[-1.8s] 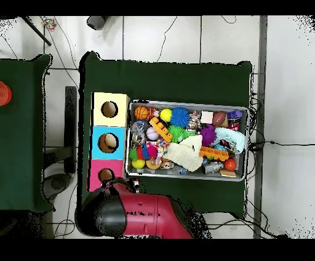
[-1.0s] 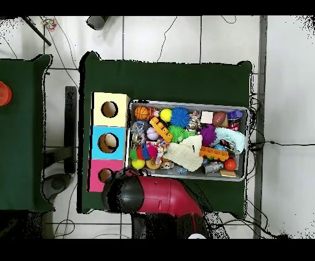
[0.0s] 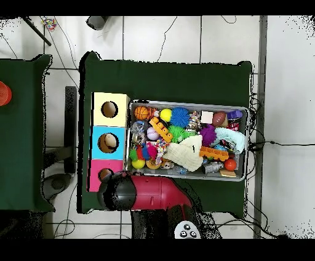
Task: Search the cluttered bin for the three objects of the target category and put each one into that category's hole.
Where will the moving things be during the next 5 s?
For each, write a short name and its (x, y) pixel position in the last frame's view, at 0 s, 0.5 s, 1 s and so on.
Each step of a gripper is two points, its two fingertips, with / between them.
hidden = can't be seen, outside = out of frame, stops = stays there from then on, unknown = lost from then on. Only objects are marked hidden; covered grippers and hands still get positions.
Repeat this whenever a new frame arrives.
robot gripper: (125, 173)/(139, 173) (125, 173)/(139, 173) (126, 167)/(139, 167) (128, 154)/(141, 154) (145, 143)/(158, 143) (148, 139)/(162, 139) (143, 138)/(157, 138) (137, 137)/(151, 138) (136, 136)/(149, 137) (133, 140)/(146, 141) (133, 147)/(145, 149)

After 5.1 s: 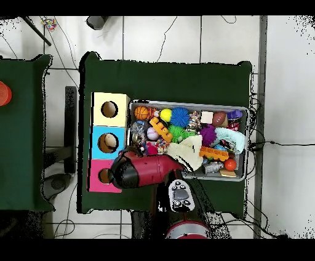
robot gripper: (133, 149)/(146, 150) (136, 155)/(148, 156) (133, 155)/(145, 156) (130, 151)/(143, 153) (135, 142)/(147, 143) (138, 136)/(150, 137) (138, 132)/(150, 134) (140, 130)/(152, 133) (139, 130)/(151, 133) (137, 129)/(148, 132) (134, 128)/(146, 131)

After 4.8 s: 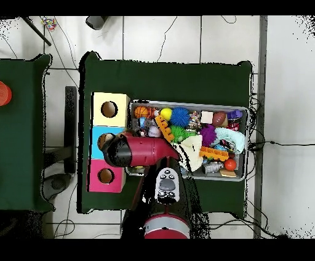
robot gripper: (134, 129)/(146, 131) (135, 127)/(146, 130) (136, 127)/(147, 130) (138, 127)/(150, 130) (135, 127)/(146, 130) (130, 127)/(140, 131) (130, 126)/(141, 130) (130, 125)/(141, 131) (121, 130)/(131, 137) (129, 134)/(140, 141) (144, 138)/(155, 146)

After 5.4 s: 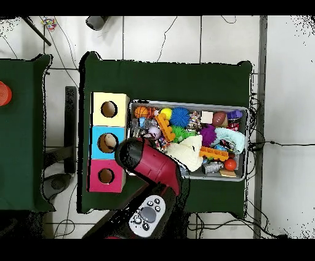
robot gripper: (143, 134)/(154, 141) (137, 127)/(147, 135) (136, 121)/(146, 129) (137, 115)/(147, 122) (135, 111)/(145, 118) (132, 108)/(142, 116) (133, 109)/(143, 116) (134, 111)/(143, 118) (134, 114)/(143, 121) stops

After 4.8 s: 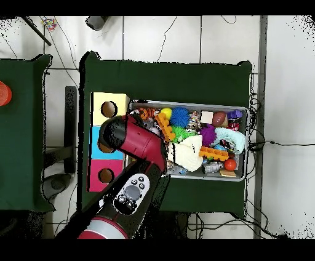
robot gripper: (133, 116)/(142, 123) (138, 115)/(148, 122) (142, 115)/(152, 122) (140, 115)/(149, 122) (138, 115)/(148, 122) (138, 116)/(148, 122) (139, 117)/(149, 123) (141, 119)/(151, 125) (148, 123)/(159, 130) (153, 127)/(163, 134) (145, 130)/(155, 137)

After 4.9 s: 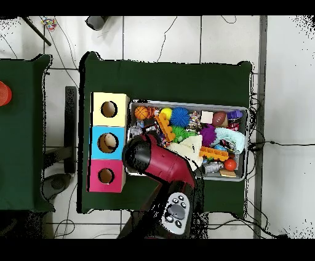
robot gripper: (147, 130)/(158, 136) (134, 134)/(145, 140) (132, 134)/(143, 140) (132, 133)/(142, 140) (127, 131)/(139, 138) (128, 126)/(139, 132) (131, 122)/(142, 128) (138, 123)/(149, 129) (132, 125)/(143, 131) (128, 127)/(139, 132) (128, 129)/(138, 134)

